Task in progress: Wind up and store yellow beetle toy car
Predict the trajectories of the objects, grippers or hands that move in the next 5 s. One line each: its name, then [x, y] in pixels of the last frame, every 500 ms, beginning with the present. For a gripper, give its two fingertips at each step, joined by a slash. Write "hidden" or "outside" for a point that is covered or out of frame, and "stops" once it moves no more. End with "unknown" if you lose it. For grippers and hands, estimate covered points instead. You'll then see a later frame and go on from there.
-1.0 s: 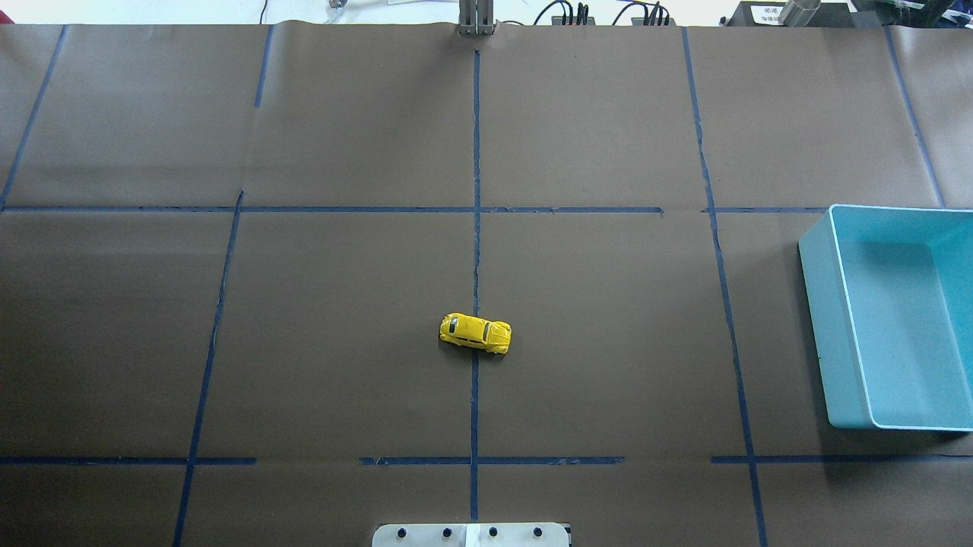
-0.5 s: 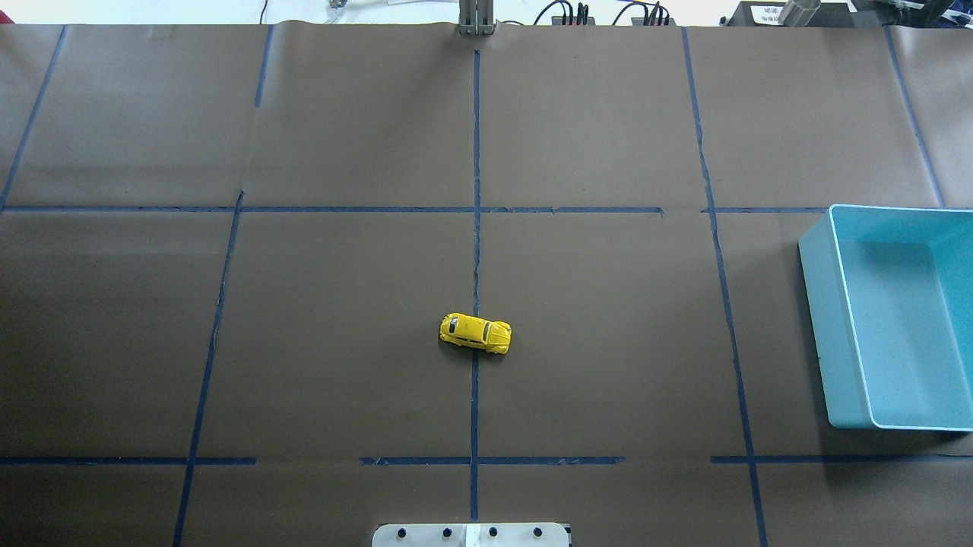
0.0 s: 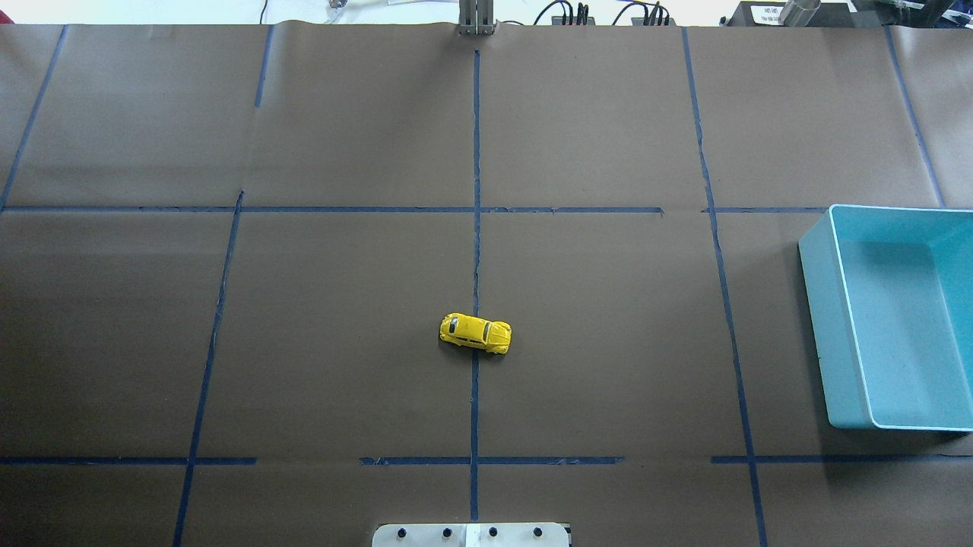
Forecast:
robot's left gripper: outside outside outside outside/[18, 204] [155, 170]/[186, 222] [310, 234]/[316, 298] [422, 278]/[407, 342] [454, 290]/[440, 350] [475, 292]/[464, 349] [484, 307]/[473, 363] [491, 308]/[480, 363]

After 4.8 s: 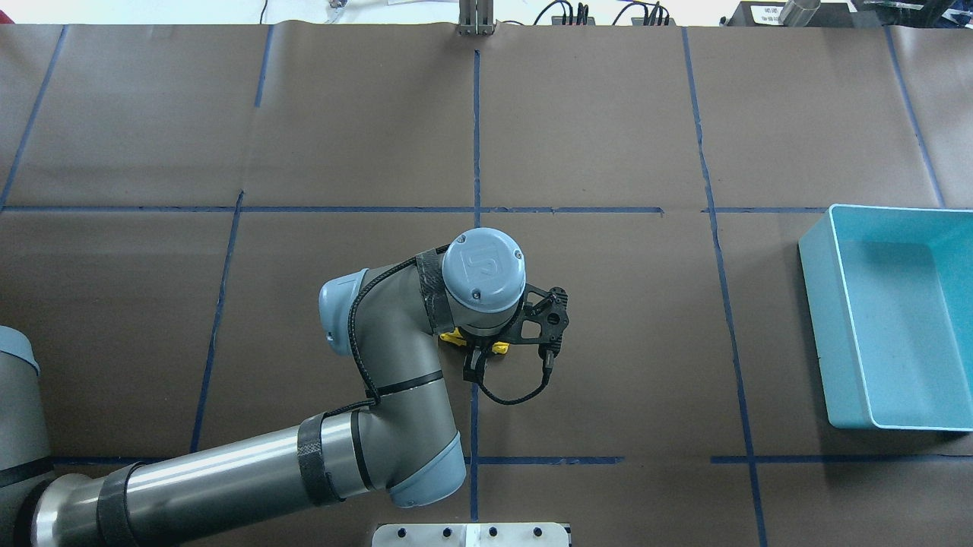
yellow beetle toy car: [474, 333] [474, 333] [474, 333] [473, 325] [464, 298] [455, 284] [425, 291] [395, 298] [362, 304] [344, 306] [365, 303]
robot's left gripper: [489, 309]/[478, 364] [494, 308]/[483, 362] [497, 310]/[486, 358] [493, 313]/[485, 344] [483, 286]/[476, 314] [473, 270]/[469, 300] [455, 279]/[454, 308] [426, 288]/[424, 317] [382, 289]/[379, 318] [356, 289]/[354, 319] [343, 279]/[337, 333]

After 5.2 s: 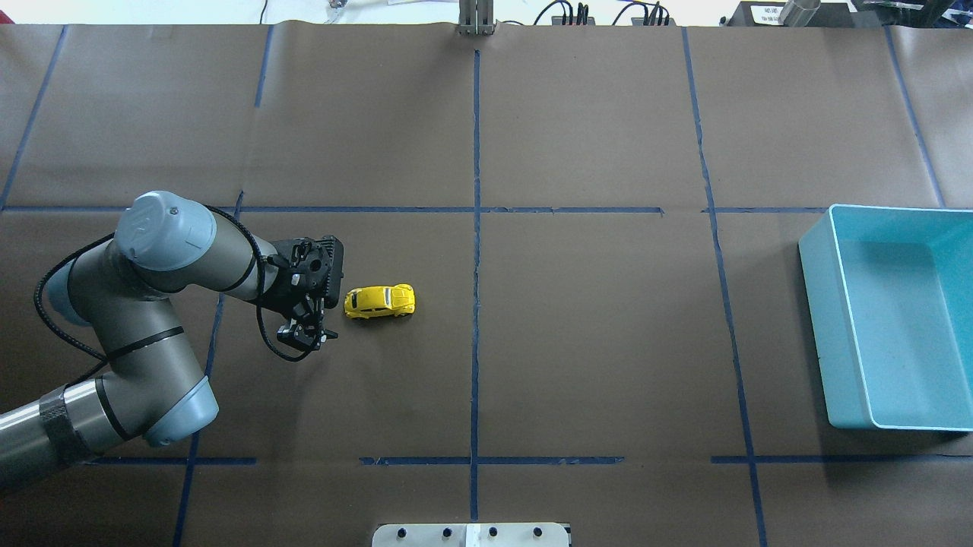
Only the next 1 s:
yellow beetle toy car: [379, 301] [429, 296] [436, 296]

